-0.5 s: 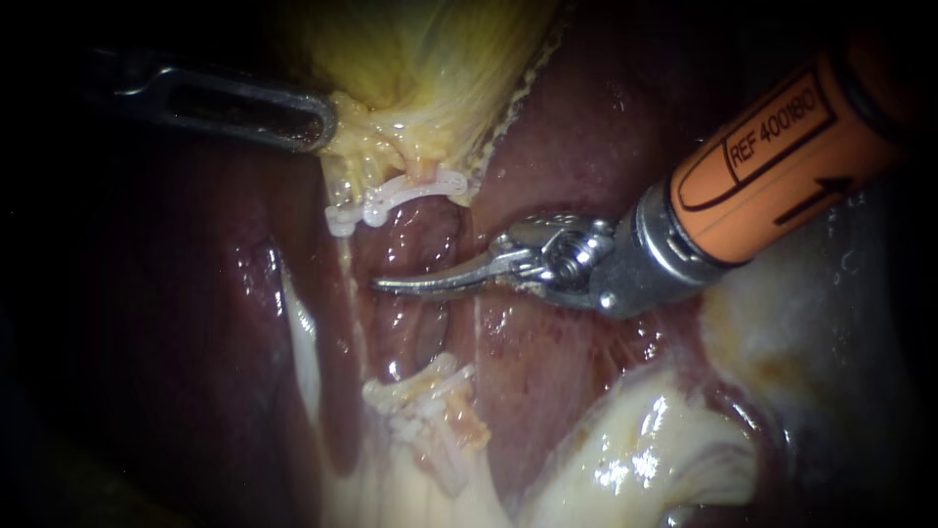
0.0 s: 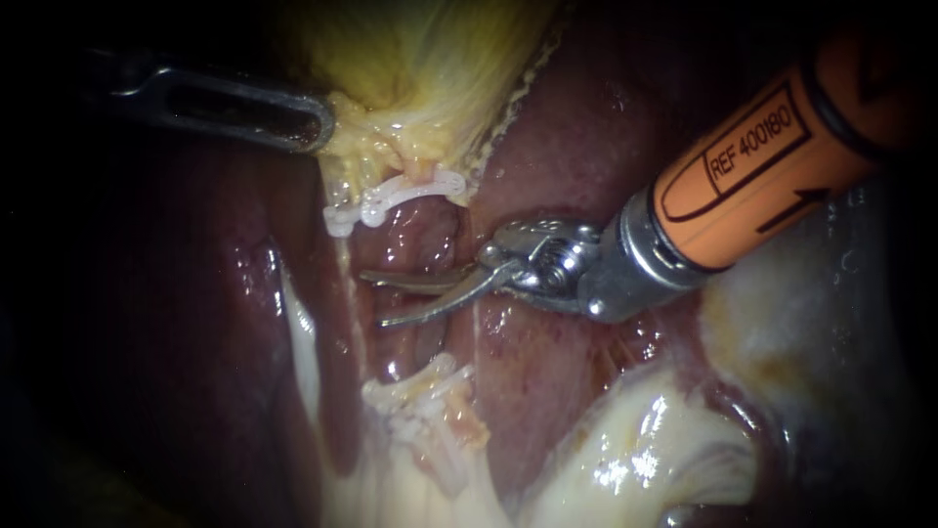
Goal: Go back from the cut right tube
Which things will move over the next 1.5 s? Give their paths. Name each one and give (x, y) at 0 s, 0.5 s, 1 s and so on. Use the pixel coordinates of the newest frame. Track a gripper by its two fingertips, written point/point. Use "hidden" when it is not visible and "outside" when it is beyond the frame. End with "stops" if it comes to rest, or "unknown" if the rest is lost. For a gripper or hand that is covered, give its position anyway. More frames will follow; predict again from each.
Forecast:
right gripper: (359, 274)/(380, 324) (424, 253)/(432, 338) (504, 256)/(507, 348) (539, 260)/(543, 353)

